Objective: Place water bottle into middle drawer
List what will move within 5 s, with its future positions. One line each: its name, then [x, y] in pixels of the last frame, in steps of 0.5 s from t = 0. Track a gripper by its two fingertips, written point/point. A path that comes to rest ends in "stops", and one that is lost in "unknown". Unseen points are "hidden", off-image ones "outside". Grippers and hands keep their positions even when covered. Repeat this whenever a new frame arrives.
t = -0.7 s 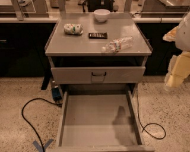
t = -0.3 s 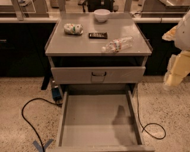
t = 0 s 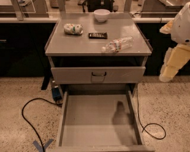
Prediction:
clear plastic water bottle: [118, 45] [118, 45] [118, 45] [118, 45] [118, 45] [118, 45] [118, 45] [118, 45] [118, 45] [120, 50] [126, 66]
robot gripper: [164, 80]/[160, 31] [153, 62]/[150, 17] [147, 54]/[145, 10] [142, 51]/[141, 7] [135, 49]/[133, 9] [127, 48]/[125, 12] [123, 50]/[121, 19] [122, 55]/[120, 26] [120, 58]/[118, 32] [118, 60]/[115, 38] [115, 58]/[113, 47]

